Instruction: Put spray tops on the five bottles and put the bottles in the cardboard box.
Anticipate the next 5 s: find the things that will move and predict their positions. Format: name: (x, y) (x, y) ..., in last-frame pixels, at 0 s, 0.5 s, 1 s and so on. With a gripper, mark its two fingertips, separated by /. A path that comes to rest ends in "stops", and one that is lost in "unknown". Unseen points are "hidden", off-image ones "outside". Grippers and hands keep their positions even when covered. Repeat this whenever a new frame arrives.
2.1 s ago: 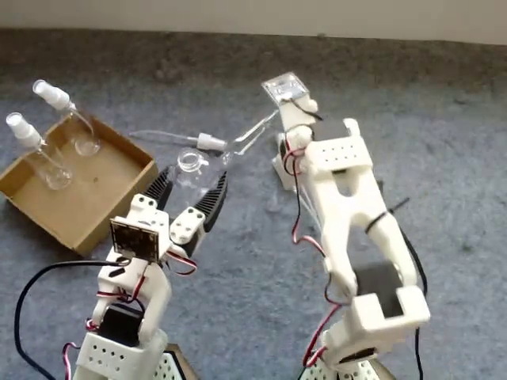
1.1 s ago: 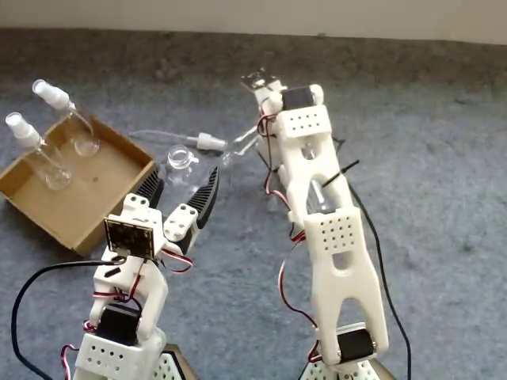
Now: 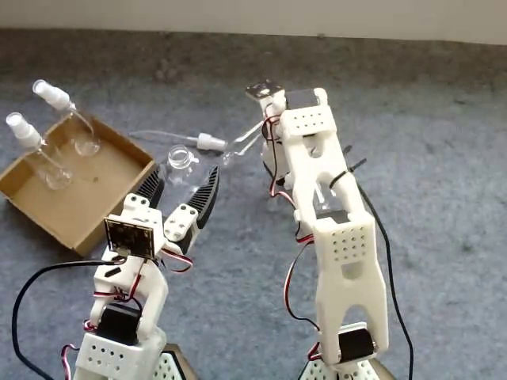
clear plastic bottle: (182, 174) (183, 175) (184, 176) (199, 183) (257, 230) (264, 236) (277, 255) (285, 266) (284, 267) (284, 267) (279, 262)
white spray top with tube: (289, 181) (288, 184) hidden hidden (338, 107) (331, 164) (332, 171) (330, 179) (324, 187) (318, 195) (305, 201)
left gripper: (159, 165)/(218, 165) (161, 168)/(219, 168) (163, 169)/(219, 170) (179, 175)/(235, 180) (238, 218)/(286, 242) (245, 222)/(292, 249) (266, 235)/(306, 268) (279, 243)/(315, 280) (278, 244)/(315, 281) (278, 244)/(314, 282) (272, 240)/(309, 277)
right gripper: (280, 184)/(307, 176) (280, 188)/(298, 182) (282, 174)/(300, 168) (303, 115)/(326, 109) (318, 95)/(356, 95) (310, 157)/(349, 154) (314, 161)/(352, 159) (314, 167)/(351, 165) (308, 176)/(345, 173) (301, 185)/(338, 181) (288, 195)/(323, 188)

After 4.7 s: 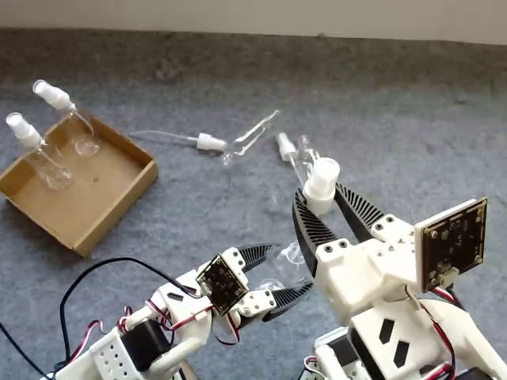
clear plastic bottle: (284, 268) (276, 258) (269, 247) (269, 245) (271, 245) (271, 245) (270, 245) (269, 245) (262, 238) (243, 222) (221, 207)
white spray top with tube: (316, 198) (298, 203) (279, 209) (277, 215) (279, 222) (278, 222) (275, 221) (272, 222) (262, 217) (242, 197) (219, 178)
left gripper: (278, 245)/(314, 282) (269, 236)/(307, 274) (259, 228)/(299, 265) (256, 225)/(299, 260) (255, 223)/(300, 255) (255, 223)/(302, 253) (254, 223)/(300, 253) (254, 223)/(299, 254) (246, 217)/(293, 247) (227, 203)/(276, 224) (204, 188)/(256, 202)
right gripper: (299, 188)/(336, 184) (281, 199)/(314, 192) (263, 210)/(293, 200) (273, 217)/(305, 202) (292, 223)/(326, 203) (310, 195)/(337, 186) (299, 185)/(308, 183) (287, 196)/(294, 193) (286, 206)/(292, 204) (295, 206)/(301, 204) (301, 209)/(307, 206)

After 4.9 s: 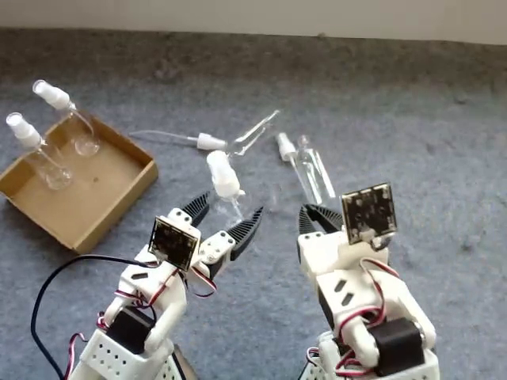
clear plastic bottle: (227, 210) (194, 196) (161, 182) (140, 156) (122, 142) (117, 143) (115, 147) (118, 150) (121, 157) (116, 157) (117, 158)
white spray top with tube: (226, 180) (194, 168) (162, 156) (139, 123) (119, 107) (110, 110) (104, 116) (106, 120) (109, 129) (104, 129) (104, 130)
left gripper: (211, 191)/(263, 206) (175, 178)/(228, 188) (140, 166)/(193, 170) (117, 148)/(168, 150) (99, 134)/(149, 132) (93, 134)/(142, 132) (91, 138)/(138, 136) (94, 139)/(139, 137) (98, 145)/(141, 142) (93, 146)/(136, 142) (93, 147)/(138, 143)
right gripper: (303, 207)/(308, 204) (295, 218)/(300, 215) (287, 230)/(292, 227) (285, 233)/(290, 230) (284, 234)/(290, 230) (282, 235)/(287, 231) stops

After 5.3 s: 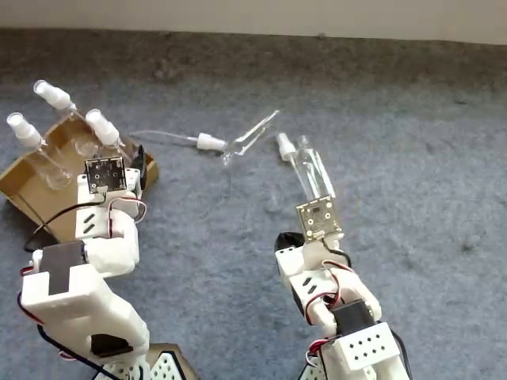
left gripper: (93, 148)/(142, 144) (92, 153)/(148, 150) (88, 155)/(149, 153) (84, 156)/(148, 156) (79, 160)/(147, 163) (74, 171)/(147, 176) (78, 193)/(158, 203) (117, 199)/(199, 218) (153, 174)/(231, 199) (211, 156)/(279, 180) (261, 146)/(319, 157)
right gripper: (278, 236)/(284, 233) (278, 236)/(284, 233) (278, 236)/(284, 233) (278, 236)/(284, 233) (278, 236)/(284, 233) (278, 236)/(284, 233) (284, 234)/(289, 231) (316, 222)/(322, 220) (357, 196)/(362, 196) (360, 191)/(366, 191) (372, 194)/(377, 194)

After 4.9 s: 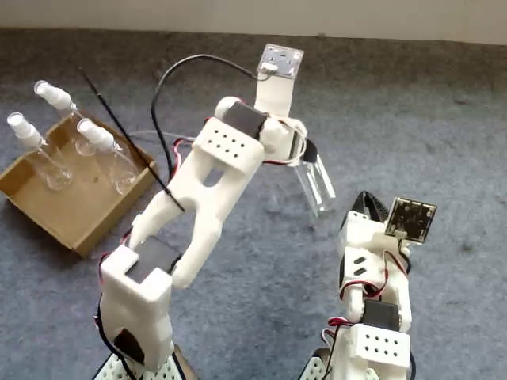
clear plastic bottle: (315, 175) (315, 175) (315, 175) (311, 172) (295, 177) (282, 177) (280, 161) (277, 140) (276, 141) (295, 237) (250, 298)
white spray top with tube: (292, 160) (292, 160) (292, 160) hidden hidden hidden hidden (283, 154) stops
clear plastic bottle: hidden hidden (251, 136) (253, 135) (250, 130) (249, 125) hidden hidden hidden hidden (249, 125)
left gripper: (257, 144)/(317, 156) (276, 155)/(330, 161) (279, 163)/(333, 158) (292, 168)/(324, 164) (279, 168)/(312, 172) (269, 165)/(302, 176) (268, 148)/(304, 159) (264, 126)/(303, 136) (257, 112)/(290, 119) (250, 125)/(266, 131) (243, 145)/(259, 150)
right gripper: (362, 192)/(368, 192) (412, 204)/(417, 205) stops

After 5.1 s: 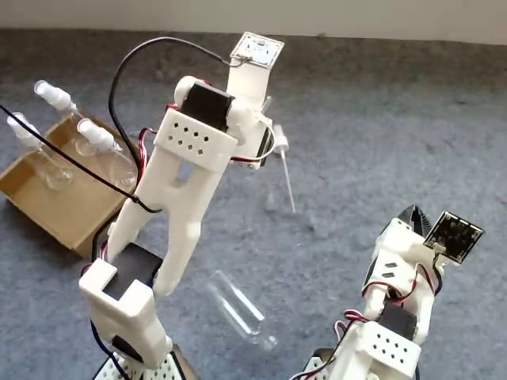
clear plastic bottle: (241, 310) (246, 305) (250, 301) (250, 300) (250, 300) (250, 300) (250, 300) (252, 301) (250, 305) (248, 278) (244, 245)
left gripper: (242, 149)/(257, 154) (225, 147)/(239, 157) (184, 150)/(198, 160) (176, 194)/(182, 214) (214, 230)/(208, 269) (238, 265)/(214, 316) (250, 277)/(224, 324) (255, 285)/(232, 323) (249, 287)/(239, 326) (245, 260)/(241, 299) (226, 230)/(231, 267)
right gripper: (412, 204)/(417, 205) (412, 204)/(417, 205) (412, 204)/(417, 205) (412, 204)/(417, 205) (417, 207)/(421, 208) (489, 259)/(493, 262) (501, 285)/(505, 289) stops

